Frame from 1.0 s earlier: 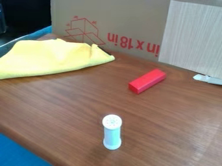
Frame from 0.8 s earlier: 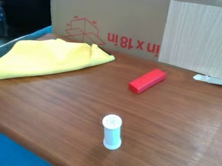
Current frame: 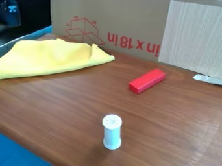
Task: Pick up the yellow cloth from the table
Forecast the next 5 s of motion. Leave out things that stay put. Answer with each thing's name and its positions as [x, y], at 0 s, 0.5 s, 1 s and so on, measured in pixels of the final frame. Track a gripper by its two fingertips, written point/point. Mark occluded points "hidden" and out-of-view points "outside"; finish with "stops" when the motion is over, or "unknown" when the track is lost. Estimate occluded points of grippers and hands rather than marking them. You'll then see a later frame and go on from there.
black robot gripper: [15, 26]/[12, 24] [22, 34]/[19, 30] [29, 30]/[27, 27] [37, 33]/[34, 30] [44, 36]/[41, 32] [47, 39]/[44, 34] [48, 41]/[45, 37] [49, 42]/[45, 38] [49, 42]/[44, 38] [48, 43]/[44, 39] [47, 44]/[43, 40]

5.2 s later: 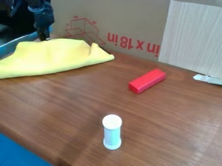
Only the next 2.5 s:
yellow cloth: [52, 58] [53, 57] [53, 56] [52, 56] [49, 55] [46, 54]
black robot gripper: [47, 44]/[43, 41] [45, 43]/[42, 40] [44, 43]/[41, 41] [42, 42]/[41, 41] [37, 33]/[36, 32] [29, 24]/[28, 23]

